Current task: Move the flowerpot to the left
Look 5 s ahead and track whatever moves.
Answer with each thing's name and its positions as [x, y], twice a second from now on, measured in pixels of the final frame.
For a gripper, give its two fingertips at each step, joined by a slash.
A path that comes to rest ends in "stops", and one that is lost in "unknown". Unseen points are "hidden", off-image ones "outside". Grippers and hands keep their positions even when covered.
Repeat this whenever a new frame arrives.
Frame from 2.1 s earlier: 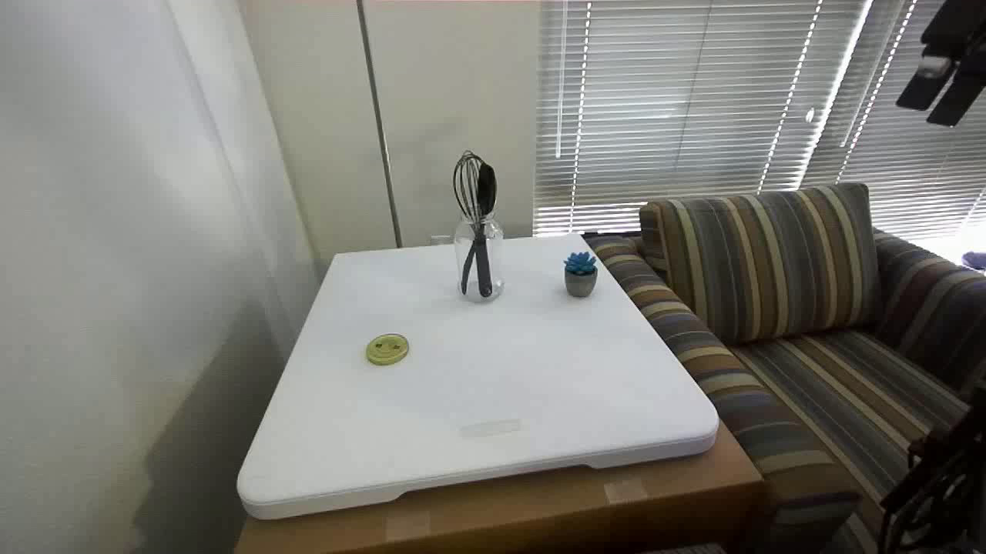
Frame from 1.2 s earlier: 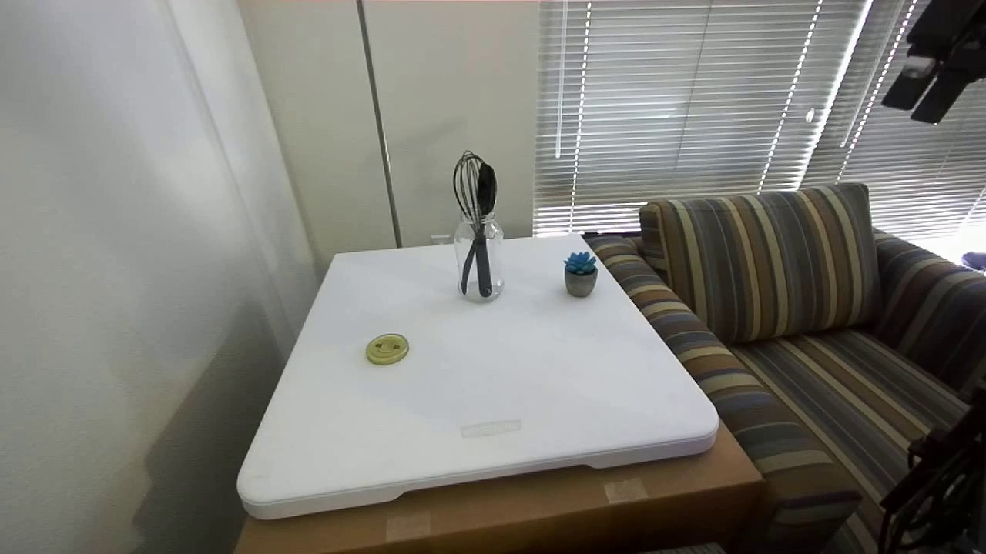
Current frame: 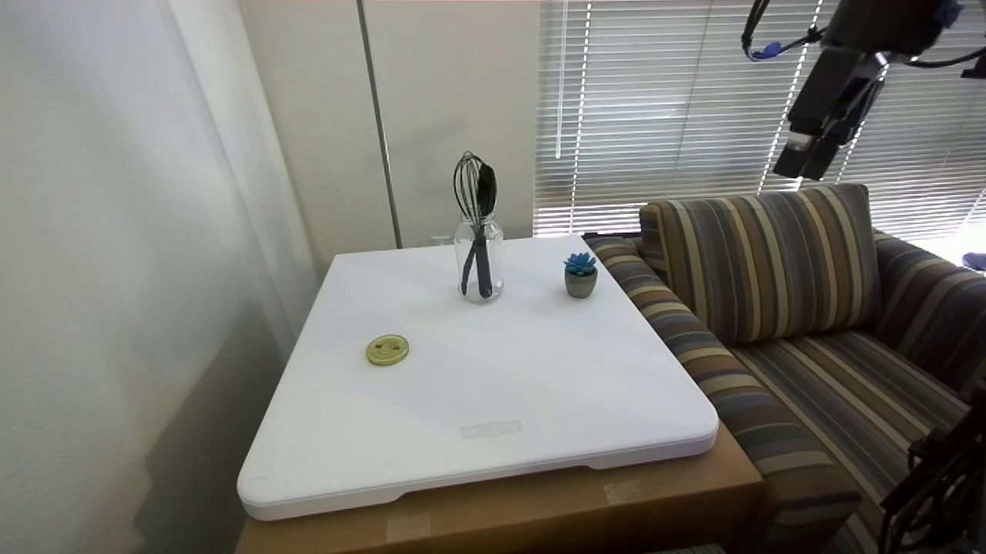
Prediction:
gripper: [806, 173]/[785, 172] [707, 177]/[680, 185] [710, 177]/[683, 185] [687, 186]/[656, 191] [645, 213]/[613, 215] [631, 215]/[604, 222] [608, 218]/[589, 235] [603, 222]/[585, 239] [605, 236]/[589, 256] [595, 247]/[579, 270] [584, 251]/[567, 274]

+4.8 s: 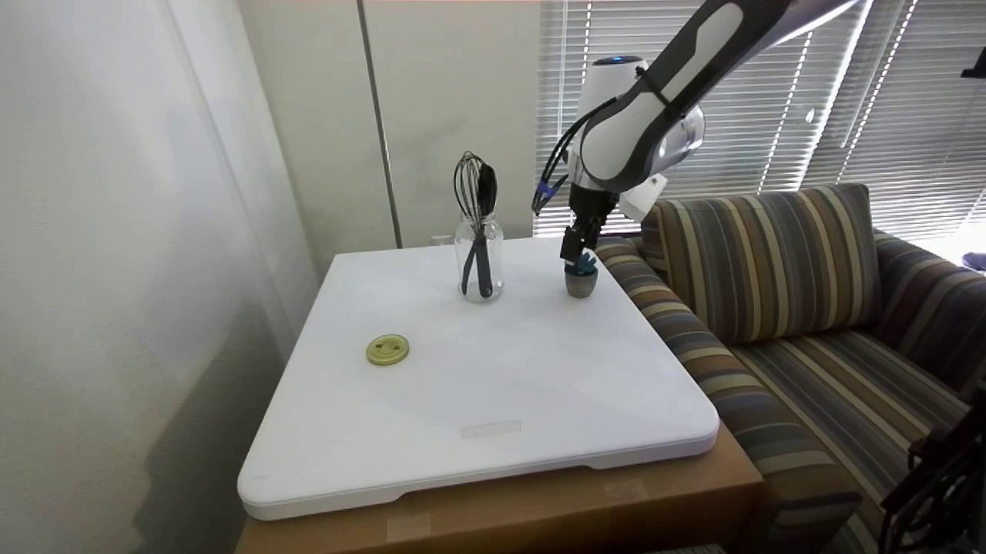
small gray flowerpot with blue succulent: [581, 275] [581, 275] [585, 275] [585, 277] [585, 277] [584, 276] [569, 262] [552, 265] [533, 276] [509, 304] [519, 337]
gripper: [588, 248]/[572, 272] [579, 255]/[562, 278] [592, 261]/[574, 283] [597, 263]/[577, 283] [596, 278]/[576, 296] [592, 279]/[577, 292] [577, 269]/[562, 282] [556, 259]/[542, 271] [539, 281]/[526, 296] [512, 306]/[501, 326] [522, 339]/[513, 362]

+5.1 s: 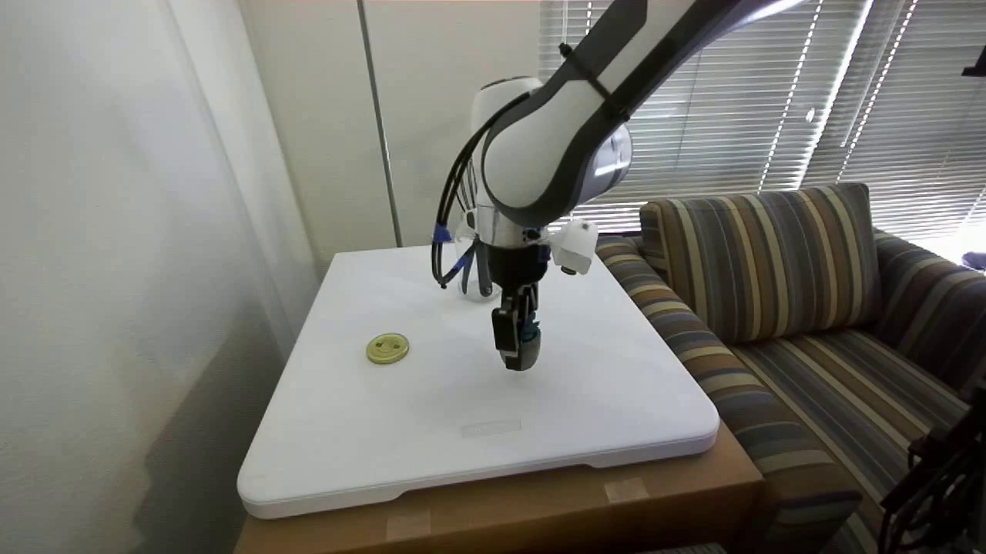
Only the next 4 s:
small gray flowerpot with blue succulent: [521, 342] [524, 346] [542, 349] [567, 354] [580, 363] stops
gripper: [524, 343]/[515, 366] [526, 341]/[508, 363] [548, 350]/[530, 375] [574, 352]/[558, 377] [591, 366]/[575, 391] [593, 366]/[573, 391] [594, 344]/[566, 376] [587, 276]/[564, 300] unknown

